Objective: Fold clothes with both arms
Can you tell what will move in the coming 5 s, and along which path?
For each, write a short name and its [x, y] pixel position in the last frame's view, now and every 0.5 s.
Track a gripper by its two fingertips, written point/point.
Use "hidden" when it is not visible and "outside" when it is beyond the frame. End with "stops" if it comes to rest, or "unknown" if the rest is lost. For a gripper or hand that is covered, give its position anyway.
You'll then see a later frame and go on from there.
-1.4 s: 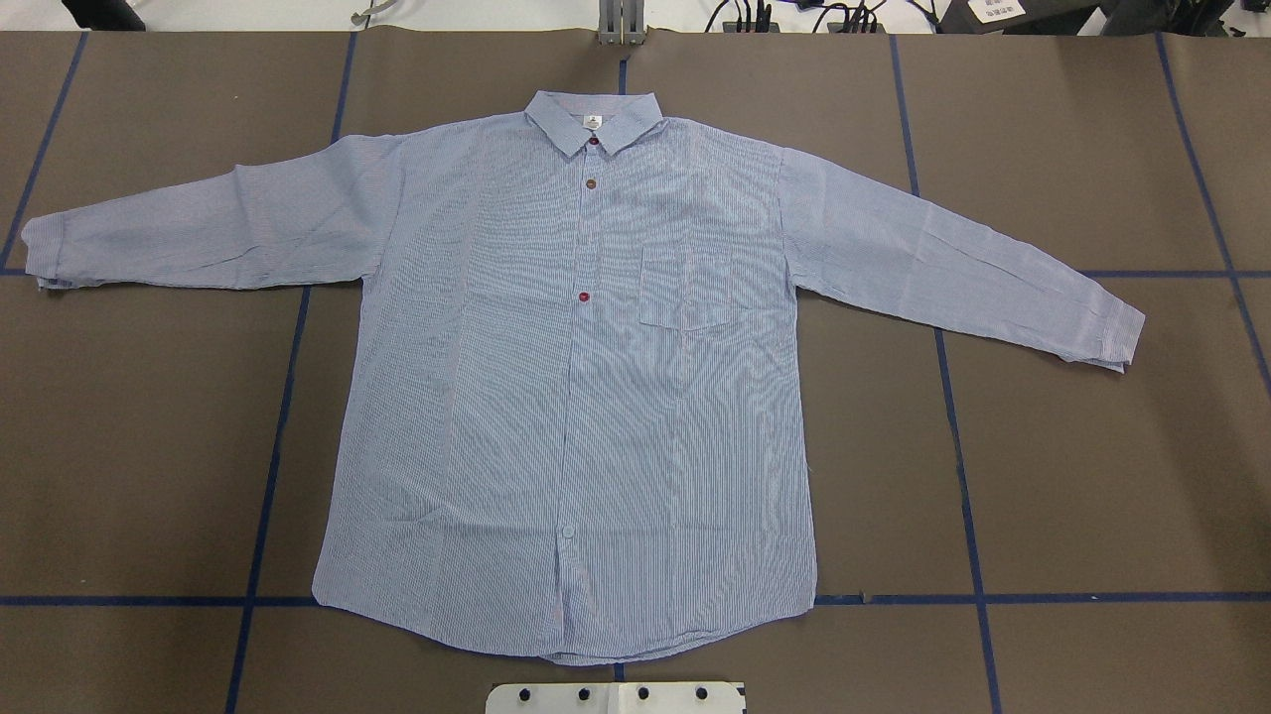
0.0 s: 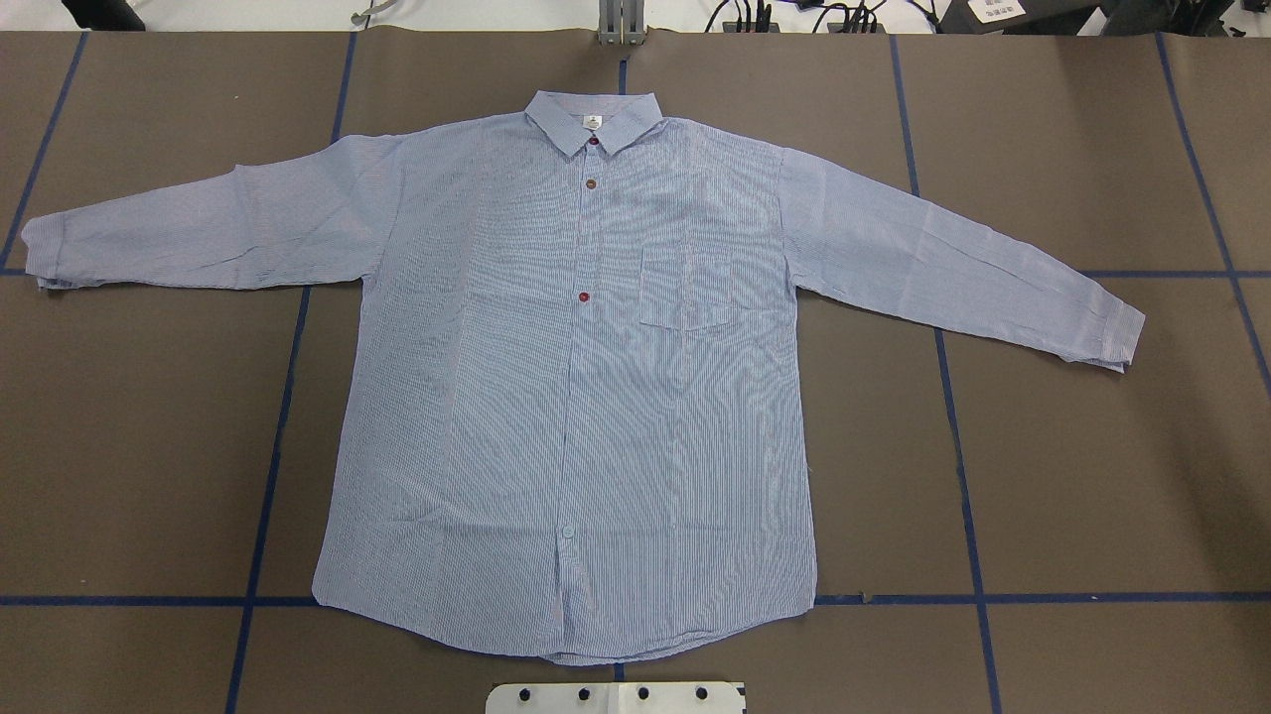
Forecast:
light blue striped shirt: [580, 357] [580, 357] [580, 357] [580, 357] [580, 357] [581, 357] [583, 358] [584, 361] [565, 361] [546, 363] [535, 366]
robot's right gripper: outside [1186, 248]/[1262, 243] [1115, 304]/[1182, 313] [1091, 325]/[1151, 335] [1092, 342]/[1138, 349] [1092, 347]/[1134, 352] [1099, 350]/[1120, 353] [1097, 342]/[1101, 342] [988, 255]/[992, 255] [788, 186]/[792, 186] [619, 193]/[623, 193]

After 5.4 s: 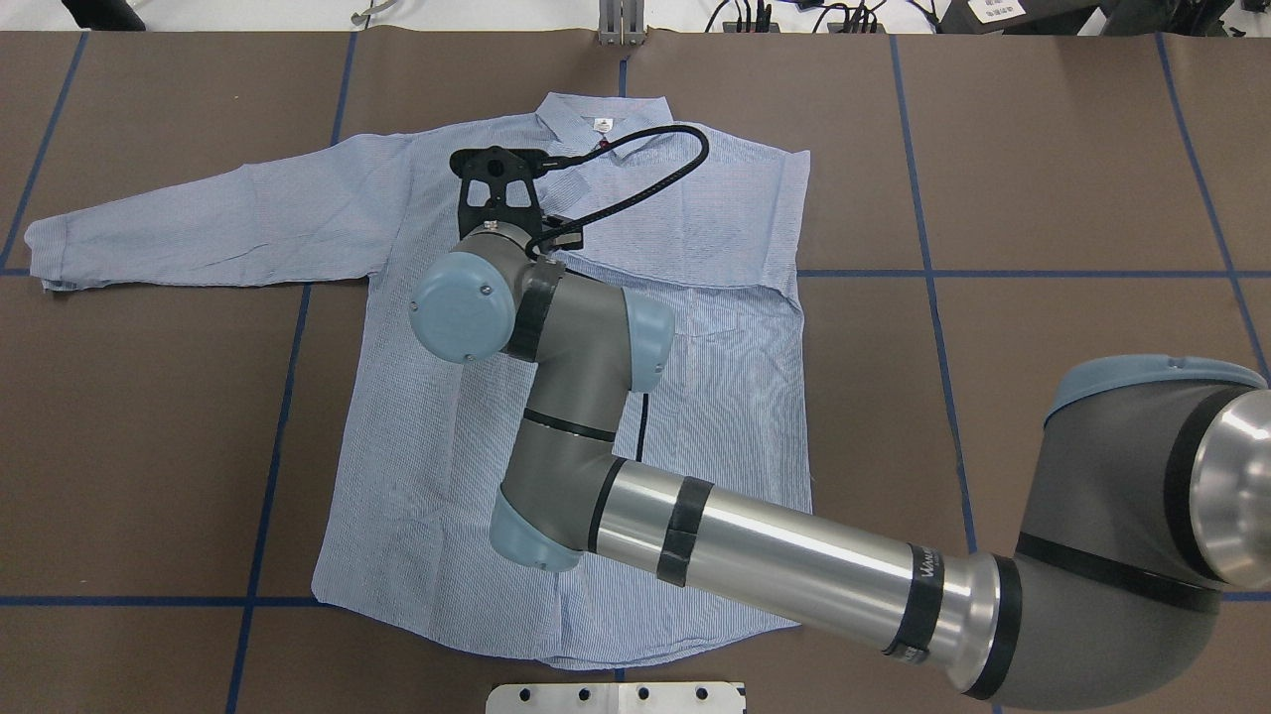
robot's left gripper: outside outside outside outside outside outside outside outside/[47, 243] [22, 257]/[69, 257] [25, 266]/[65, 267] [47, 269]/[48, 269]
robot's right gripper: [531, 217]/[534, 217] [499, 226]/[504, 226] [424, 218]/[478, 218] [433, 184]/[511, 191] [612, 123]/[695, 122] [901, 126]/[982, 103] [1045, 157]/[1122, 133] [1060, 158]/[1136, 135] stops

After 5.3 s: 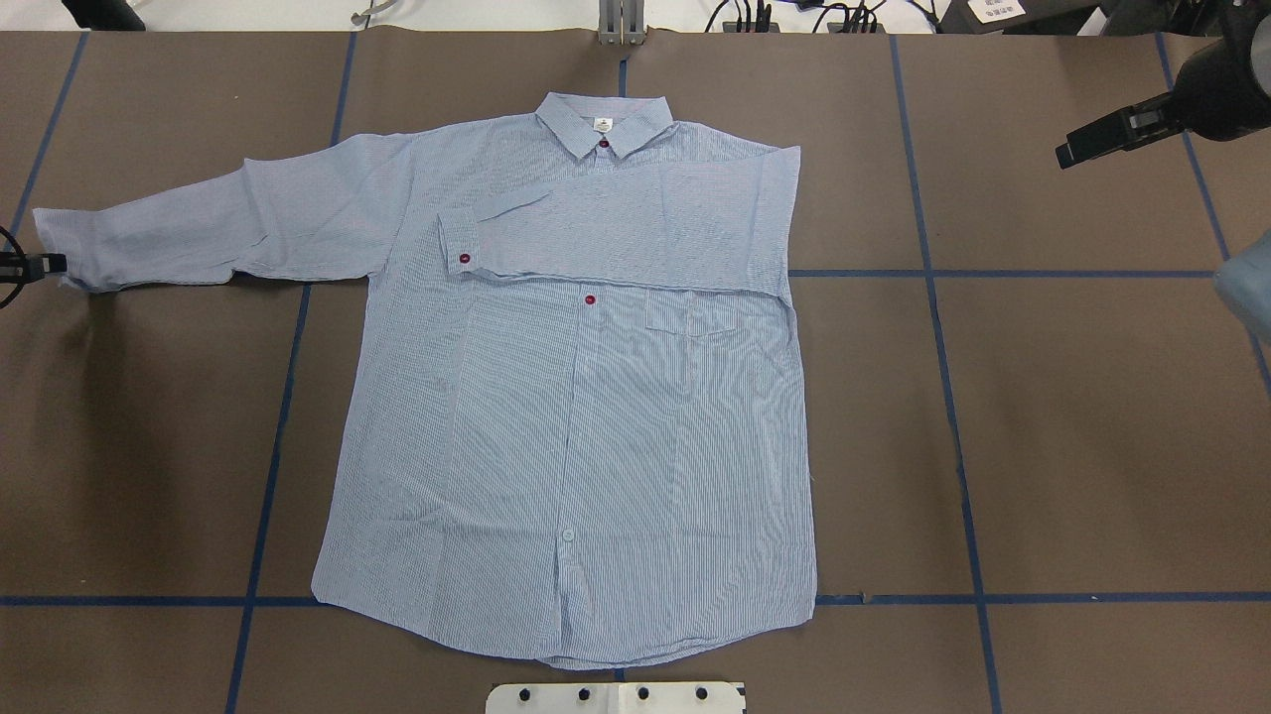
light blue striped shirt: [528, 367] [534, 367] [547, 369] [564, 376] [575, 382] stops
robot's left gripper: [61, 261]/[62, 261] [114, 217]/[115, 217] [208, 147]/[208, 147] [461, 179]/[462, 179] [580, 179]/[580, 179] [641, 210]/[642, 209] [677, 270]/[678, 270] [684, 295]/[729, 289] [617, 310]/[695, 308] [510, 326]/[588, 339] [313, 389]/[384, 404]
robot's right gripper: [1061, 158]/[1137, 135] [1062, 158]/[1138, 135] [1062, 158]/[1138, 135] [1061, 156]/[1138, 135] [1061, 157]/[1138, 136] [1062, 157]/[1139, 136] [1062, 157]/[1139, 137] [1061, 156]/[1138, 136] [1003, 163]/[1084, 156] [835, 298]/[919, 303] [773, 456]/[857, 465]

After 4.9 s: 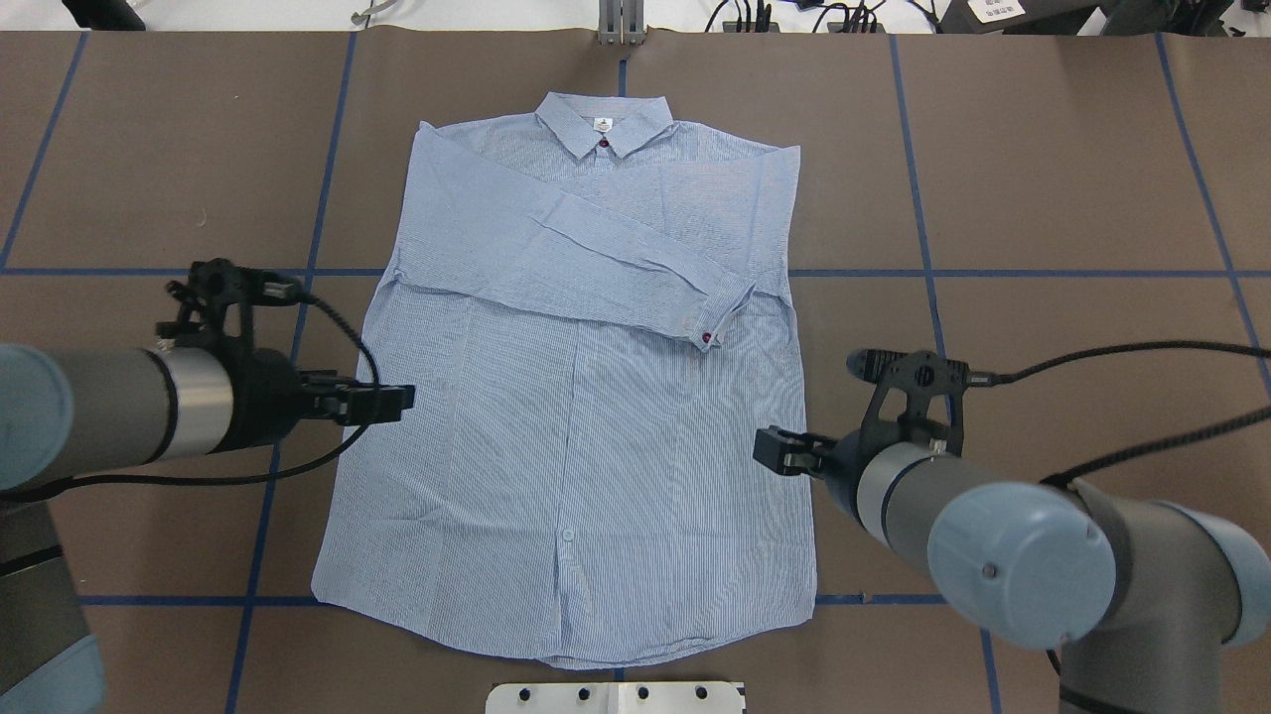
robot's left gripper: [346, 376]/[418, 392] [270, 465]/[339, 471] [274, 520]/[344, 521] [301, 548]/[348, 551] [310, 560]/[350, 563] [314, 574]/[351, 577] [311, 576]/[348, 580] [313, 578]/[347, 581] [317, 579]/[343, 582] [327, 580]/[334, 580] [335, 576]/[336, 577]
robot's right gripper: [775, 432]/[860, 442] [777, 485]/[861, 495] [777, 487]/[861, 496] [777, 486]/[862, 495] [778, 486]/[862, 495] [778, 487]/[862, 496] [778, 488]/[862, 496] [778, 488]/[862, 497] [778, 488]/[862, 497] [778, 490]/[862, 499] [769, 528]/[850, 541]

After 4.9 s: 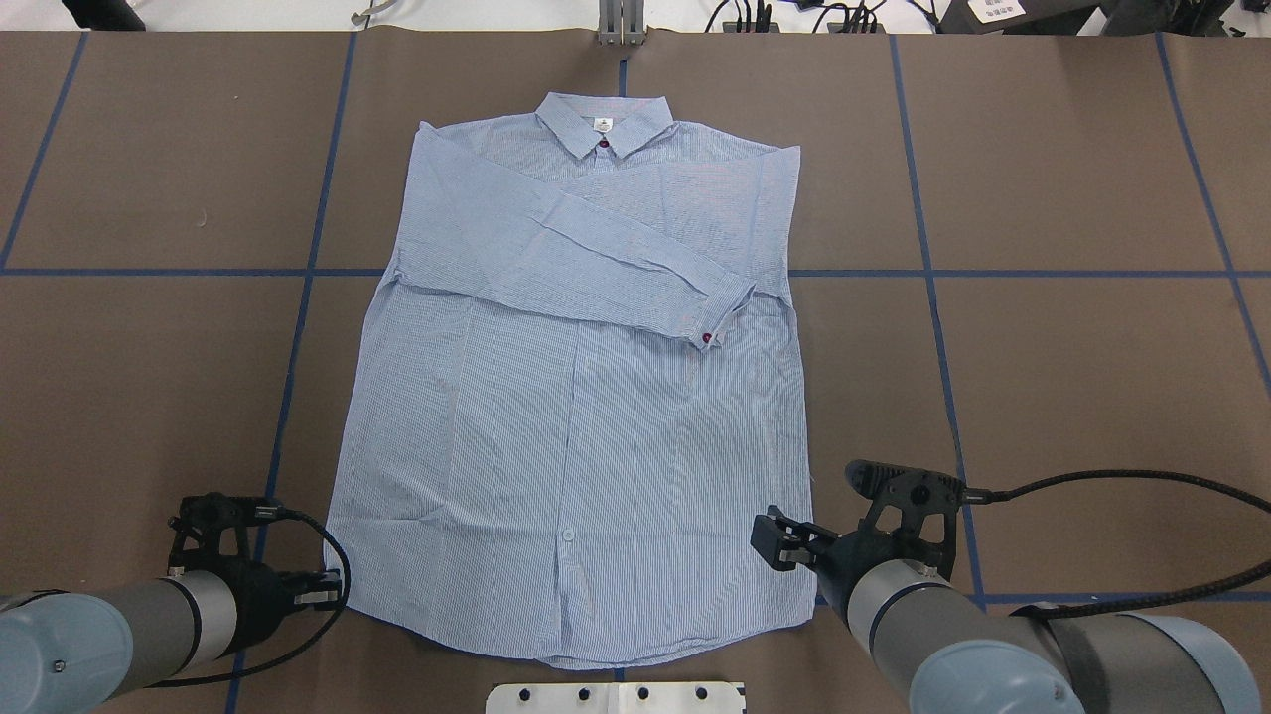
light blue striped shirt: [580, 389] [580, 389] [580, 389] [580, 389] [583, 390] [587, 392] [594, 458] [586, 480] [570, 406] [571, 360] [580, 359]
robot's left gripper: [334, 576]/[335, 577] [336, 577]/[337, 577] [336, 576]/[337, 576] [336, 576]/[338, 576] [342, 576]/[343, 576] [347, 579]/[348, 579] [311, 625]/[313, 625] [286, 602]/[288, 602] [324, 417]/[326, 417] [297, 323]/[299, 323] [382, 268]/[384, 268]
robot's right gripper: [771, 516]/[854, 528] [774, 572]/[837, 582] [791, 595]/[824, 599] [796, 604]/[821, 607] [799, 605]/[810, 607] [820, 566]/[821, 566] [896, 583]/[898, 583] [906, 573]/[907, 573] [813, 431]/[814, 431] [786, 291]/[787, 291] [774, 241]/[776, 241]

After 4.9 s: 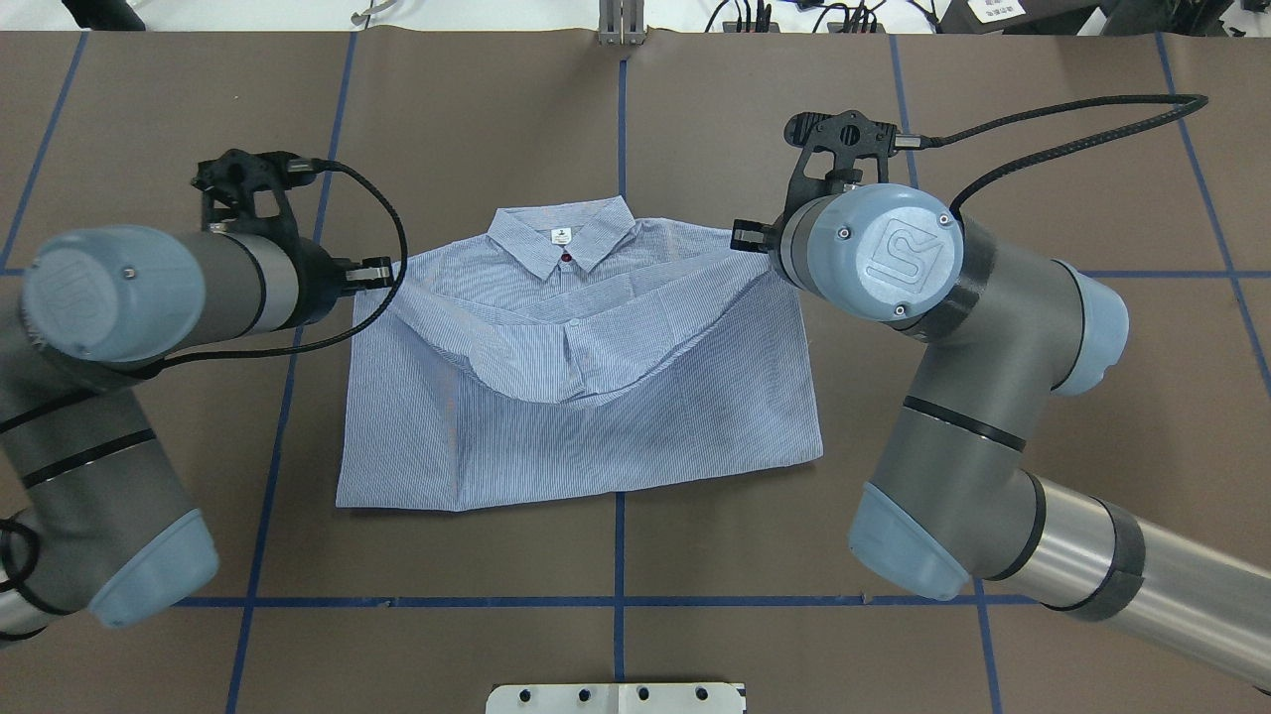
robot's left gripper: [370, 274]/[372, 273] [394, 275]/[395, 276] [358, 251]/[359, 251] [354, 255]/[355, 255] [353, 256]/[354, 257] [354, 257]/[355, 258] [353, 258]/[354, 258] [346, 255]/[362, 259] [321, 253]/[384, 271] [290, 328]/[354, 344] [316, 426]/[375, 434]
robot's right gripper: [780, 242]/[781, 242] [755, 250]/[756, 250] [745, 243]/[746, 244] [763, 233]/[764, 233] [771, 234]/[772, 234] [771, 236]/[772, 236] [773, 234]/[774, 234] [762, 234]/[792, 231] [751, 217]/[823, 209] [766, 217]/[839, 209] [767, 216]/[842, 208]

